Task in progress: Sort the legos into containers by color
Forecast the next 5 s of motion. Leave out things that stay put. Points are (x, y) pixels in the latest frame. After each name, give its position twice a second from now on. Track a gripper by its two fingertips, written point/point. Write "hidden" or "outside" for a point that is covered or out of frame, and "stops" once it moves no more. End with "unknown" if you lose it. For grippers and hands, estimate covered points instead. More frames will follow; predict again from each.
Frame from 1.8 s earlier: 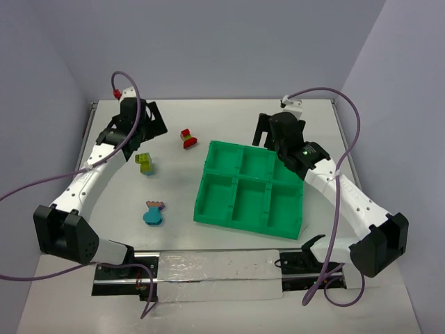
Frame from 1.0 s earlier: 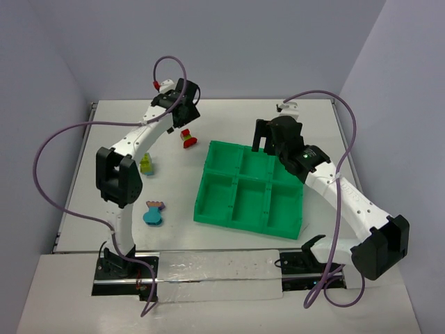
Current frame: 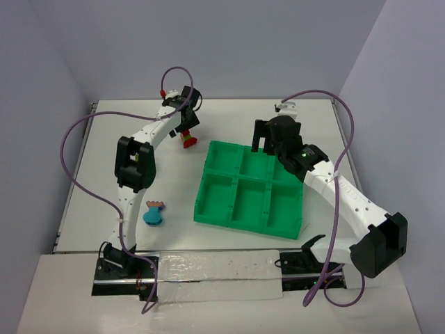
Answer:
red rectangular lego brick: (185, 133) (185, 133) (183, 127) (184, 100) (201, 112) (200, 113) (199, 117) (199, 118) (199, 117) (200, 117) (215, 130)
red rounded lego brick: (190, 143) (190, 143) (188, 137) (188, 111) (205, 123) (204, 125) (204, 128) (204, 129) (204, 128) (208, 135) (246, 151)
lime green square lego brick: (186, 138) (186, 138) (184, 131) (185, 105) (202, 117) (202, 118) (201, 122) hidden hidden (205, 130) (245, 144)
robot's left gripper: (174, 135)/(190, 127) (179, 136)/(189, 132) (181, 134)/(187, 131) (183, 101)/(188, 96) (196, 113)/(200, 109) (195, 115)/(199, 110) (196, 118)/(200, 113) (196, 119)/(200, 114) (197, 117)/(201, 112) (196, 119)/(201, 114) (206, 120)/(211, 115)
robot's right gripper: (256, 141)/(281, 142) (256, 141)/(280, 143) (254, 139)/(279, 141) (230, 132)/(252, 129) (213, 128)/(233, 125) (199, 126)/(217, 123) (198, 120)/(210, 118) (194, 122)/(209, 121) (198, 122)/(209, 121) (201, 126)/(208, 125) (239, 158)/(247, 157)

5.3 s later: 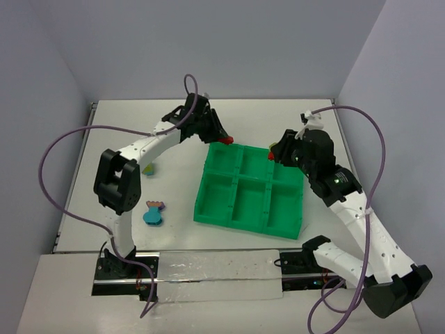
red rectangular lego brick: (225, 140) (224, 153) (226, 157) stops
red rounded lego brick: (274, 155) (270, 159) (266, 160) (256, 153) (246, 148) (244, 146) (244, 147) (244, 148) (244, 149) (245, 154) (244, 163)
lime green square lego brick: (274, 148) (271, 152) (266, 153) (255, 146) (245, 141) (243, 139) (243, 140) (242, 141) (243, 141) (241, 148) (239, 156)
robot's left gripper: (221, 139)/(227, 136) (215, 145)/(229, 141) (212, 133)/(229, 130) (221, 151)/(230, 149) (229, 149)/(231, 146) (236, 153)/(237, 150) (240, 152)/(240, 148) (240, 150)/(240, 147) (241, 150)/(241, 148) (240, 158)/(240, 155) (236, 167)/(238, 165)
robot's right gripper: (273, 148)/(281, 149) (270, 152)/(278, 153) (264, 153)/(272, 153) (254, 144)/(260, 146) (244, 139)/(248, 141) (244, 137)/(247, 140) (243, 138)/(246, 140) (243, 140)/(246, 142) (243, 140)/(246, 142) (240, 147)/(246, 149) (239, 158)/(245, 157)

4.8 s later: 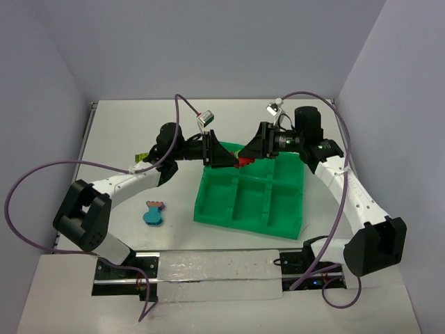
red rounded lego brick: (244, 161) (243, 165) (242, 166) (240, 168) (237, 166) (223, 152) (218, 151) (217, 154) stops
lime green square lego brick: (239, 155) (239, 159) (237, 159) (238, 152) (259, 136) (277, 145) (264, 156) (260, 153) (257, 151) (260, 157) (261, 160)
robot's left gripper: (238, 163)/(239, 161) (235, 166)/(237, 165) (234, 167)/(235, 166) (234, 170)/(236, 170) (231, 167)/(234, 167) (220, 149)/(227, 147) (213, 153)/(220, 151) (211, 147)/(227, 143) (198, 117)/(217, 113) (175, 125)/(193, 120) (140, 137)/(157, 129)
robot's right gripper: (239, 154)/(246, 154) (237, 160)/(242, 160) (236, 159)/(239, 159) (232, 152)/(234, 154) (270, 131)/(276, 135) (285, 145)/(292, 148) (264, 156)/(271, 158) (259, 155)/(267, 157) (253, 148)/(260, 150) (246, 150)/(262, 155) (250, 135)/(266, 140)

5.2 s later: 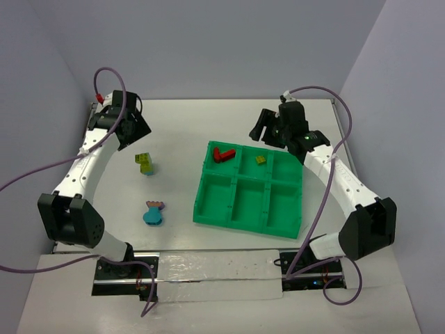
lime green square lego brick: (140, 159) (140, 159) (140, 159) (140, 159) (140, 159) (140, 159) (140, 159) (141, 159) (141, 158) (145, 146) (166, 129)
lime green long lego brick: (146, 164) (146, 164) (146, 164) (145, 164) (145, 164) (145, 164) (145, 164) (145, 164) (144, 163) (150, 152) (171, 133)
light blue lego brick: (149, 169) (149, 169) (148, 169) (147, 168) (147, 168) (147, 168) (147, 168) (147, 168) (148, 166) (154, 154) (178, 133)
lime green square lego brick: hidden hidden hidden hidden hidden hidden hidden hidden (149, 170) (157, 158) (184, 136)
robot's left gripper: (127, 144)/(144, 134) (131, 161)/(145, 145) (139, 170)/(146, 154) (140, 170)/(146, 155) (133, 164)/(141, 148) (134, 163)/(141, 147) (134, 164)/(141, 151) (135, 163)/(141, 152) (137, 160)/(140, 155) (143, 148)/(147, 142) (164, 127)/(169, 123)
robot's right gripper: (251, 134)/(266, 139) (250, 137)/(266, 142) (249, 140)/(265, 144) (249, 141)/(265, 145) (248, 142)/(264, 145) (247, 142)/(263, 146) (247, 142)/(263, 146) (247, 142)/(263, 146) (247, 142)/(263, 146) (246, 143)/(262, 147) (215, 154)/(228, 146)

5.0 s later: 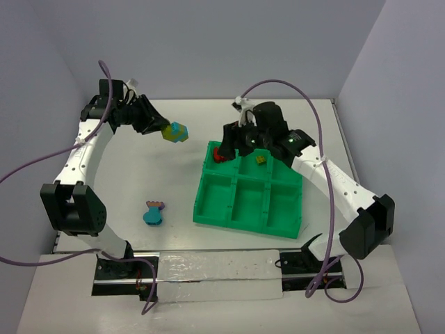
lime green square lego brick: (166, 129) (167, 131) (165, 136) (163, 140) (162, 141) (162, 141) (162, 141) (161, 139) (160, 136) (159, 133) (173, 129)
lime green long lego brick: (171, 132) (171, 138) (168, 143) (166, 146) (165, 147) (165, 147) (165, 147) (167, 147) (171, 147) (174, 146) (216, 124)
light blue lego brick: (178, 132) (178, 138) (176, 143) (173, 146) (172, 146) (172, 145) (172, 145) (173, 146) (177, 146) (180, 146) (222, 126)
robot's left gripper: (163, 127)/(168, 123) (165, 135)/(170, 131) (162, 137)/(167, 134) (162, 140)/(167, 137) (161, 141)/(166, 138) (161, 141)/(166, 138) (161, 141)/(166, 138) (162, 141)/(167, 138) (162, 141)/(167, 138) (156, 133)/(162, 130) (159, 127)/(165, 124)
robot's right gripper: (218, 152)/(231, 146) (192, 154)/(199, 133) (175, 149)/(179, 126) (168, 157)/(168, 135) (167, 158)/(167, 136) (167, 152)/(169, 129) (166, 155)/(169, 134) (169, 154)/(170, 143) (170, 153)/(171, 144) (177, 153)/(179, 144) (211, 125)/(216, 117)

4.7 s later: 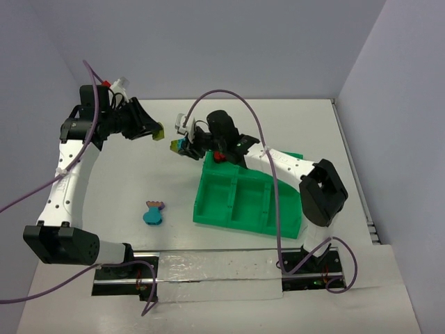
lime green square lego brick: (158, 131) (184, 128) (232, 145) (254, 162) (252, 170) stops
lime green long lego brick: (176, 145) (243, 110) (281, 129) (297, 139) (268, 134) (220, 121) (218, 106) (217, 102) (216, 105) (215, 103) (240, 97)
light blue lego brick: (181, 145) (249, 113) (280, 136) (293, 148) (268, 142) (223, 128) (220, 114) (219, 111) (219, 113) (219, 111) (241, 106)
lime green square lego brick: hidden hidden (293, 154) (292, 156) (268, 150) (224, 137) (220, 122) (219, 118) (219, 121) (219, 119) (224, 126)
robot's left gripper: (155, 130)/(160, 127) (181, 126)/(186, 123) (250, 142)/(256, 141) (248, 149)/(262, 147) (222, 131)/(242, 130) (183, 132)/(194, 129) (184, 132)/(195, 130) (195, 122)/(210, 123) (204, 118)/(217, 119) (213, 120)/(218, 120) (214, 125)/(219, 125)
robot's right gripper: (179, 151)/(182, 142) (241, 117)/(248, 110) (287, 137)/(296, 139) (297, 142)/(306, 146) (284, 141)/(293, 144) (221, 126)/(227, 126) (213, 94)/(220, 98) (215, 106)/(223, 110) (213, 107)/(220, 112) (211, 106)/(219, 110) (233, 95)/(240, 100)

